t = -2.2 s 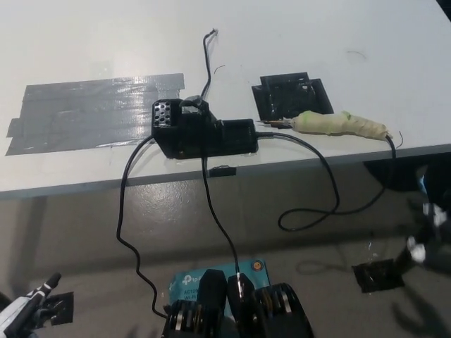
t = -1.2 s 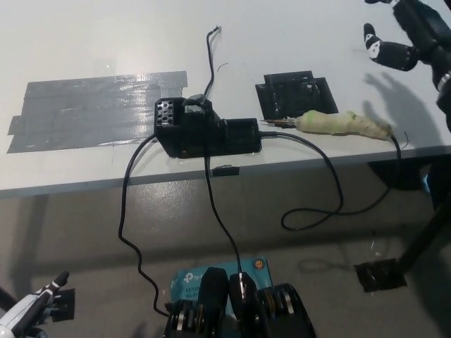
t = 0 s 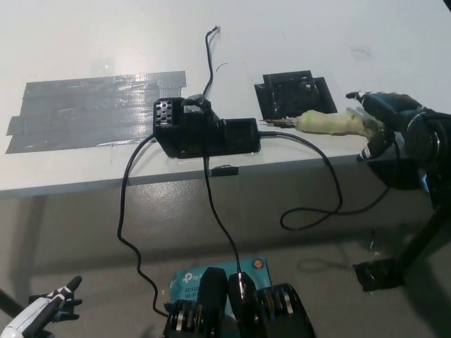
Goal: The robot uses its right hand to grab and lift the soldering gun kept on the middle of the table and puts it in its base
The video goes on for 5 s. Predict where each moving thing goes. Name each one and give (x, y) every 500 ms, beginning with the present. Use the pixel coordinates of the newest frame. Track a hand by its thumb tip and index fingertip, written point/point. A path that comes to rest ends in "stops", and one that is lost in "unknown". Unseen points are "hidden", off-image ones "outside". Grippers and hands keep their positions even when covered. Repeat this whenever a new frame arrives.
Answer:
left robot hand: (78, 279)/(80, 301) (83, 280)/(86, 304) (84, 280)/(87, 303) (86, 280)/(90, 304) (89, 281)/(94, 306) (94, 282)/(100, 309) (101, 283)/(109, 310) (105, 281)/(116, 310) (107, 282)/(120, 312) (107, 284)/(121, 314) (107, 287)/(120, 316)
right robot hand: (359, 158)/(347, 96) (344, 151)/(338, 83) (344, 131)/(339, 70) (346, 136)/(340, 80) (348, 143)/(340, 96) (346, 144)/(339, 109) (348, 144)/(340, 111) (347, 143)/(337, 113) (346, 143)/(335, 115) stops

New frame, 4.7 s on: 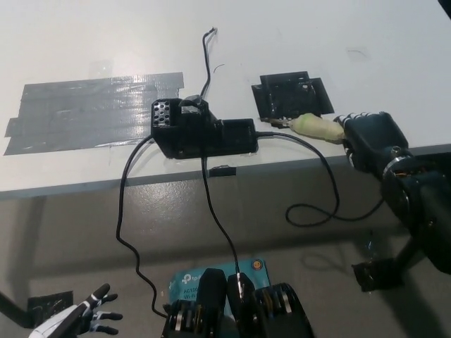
soldering iron with cream taped handle: (332, 131) (331, 129) (338, 104) (316, 87) (293, 84) (282, 93) (276, 94) (269, 94) (257, 91) (244, 88) (232, 88)
left robot hand: (107, 286)/(121, 317) (107, 287)/(119, 315) (106, 289)/(117, 315) (106, 292)/(118, 320) (106, 299)/(118, 325) (107, 303)/(120, 331) (109, 306)/(123, 335) (115, 307)/(125, 337) (123, 307)/(132, 337) (132, 309)/(138, 337) (140, 308)/(149, 337)
right robot hand: (346, 144)/(335, 120) (342, 141)/(333, 116) (351, 118)/(342, 95) (335, 107)/(321, 78) (318, 105)/(303, 71) (309, 112)/(293, 77) (303, 109)/(286, 77) (297, 106)/(277, 77) (284, 100)/(263, 75) (268, 96)/(246, 72) (255, 94)/(232, 71)

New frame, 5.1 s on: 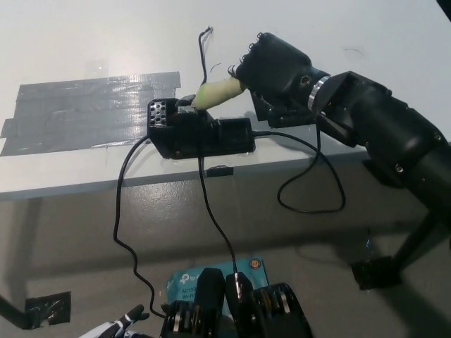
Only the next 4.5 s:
soldering iron with cream taped handle: (230, 88) (228, 87) (242, 83) stops
left robot hand: (141, 307)/(151, 337) (142, 307)/(151, 337) (141, 308)/(149, 337) (139, 309)/(146, 337) (139, 310)/(146, 337) (137, 308)/(147, 334) (119, 294)/(130, 320) (104, 287)/(116, 310) (95, 277)/(107, 296) (95, 278)/(109, 299)
right robot hand: (253, 94)/(230, 71) (243, 96)/(214, 69) (203, 111)/(174, 84) (205, 120)/(171, 85) (227, 166)/(206, 143) (388, 254)/(367, 202) (426, 298)/(429, 257) (435, 283)/(444, 246) (439, 282)/(447, 245) (433, 285)/(442, 250)

